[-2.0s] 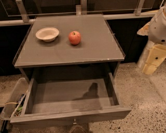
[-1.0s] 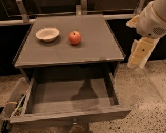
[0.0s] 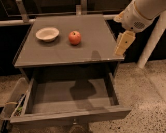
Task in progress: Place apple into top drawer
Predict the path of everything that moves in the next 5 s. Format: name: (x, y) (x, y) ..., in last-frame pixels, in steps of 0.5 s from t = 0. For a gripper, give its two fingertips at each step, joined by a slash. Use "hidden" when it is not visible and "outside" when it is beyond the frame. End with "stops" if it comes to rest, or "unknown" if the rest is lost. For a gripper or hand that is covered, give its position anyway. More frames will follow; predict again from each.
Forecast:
robot gripper: (117, 56)/(114, 19) (107, 54)/(107, 20) (96, 51)/(98, 19) (87, 48)/(90, 20) (84, 46)/(87, 21) (80, 47)/(85, 23) (76, 47)/(82, 24) (74, 47)/(80, 26) (70, 46)/(78, 28) (70, 44)/(74, 32) (70, 42)/(73, 33)

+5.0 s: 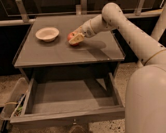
red apple: (74, 39) (74, 39) (76, 39) (78, 40) (83, 43) (89, 48) (95, 53) (98, 63) (97, 72) (94, 78) (92, 79)
robot gripper: (70, 42)/(73, 33) (70, 43)/(73, 33) (72, 43)/(75, 33) (75, 44)/(78, 33) (79, 48)/(82, 36) (84, 54)/(88, 40) (90, 59)/(94, 44) (92, 69)/(98, 54) (92, 78)/(97, 64) (89, 83)/(95, 71) (87, 84)/(93, 72)

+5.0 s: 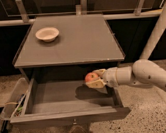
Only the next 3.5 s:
red apple: (92, 79) (88, 80) (85, 82) (82, 83) stops
robot gripper: (87, 84)/(93, 72) (83, 85)/(90, 73) (80, 87)/(87, 75) (77, 87)/(85, 76) stops

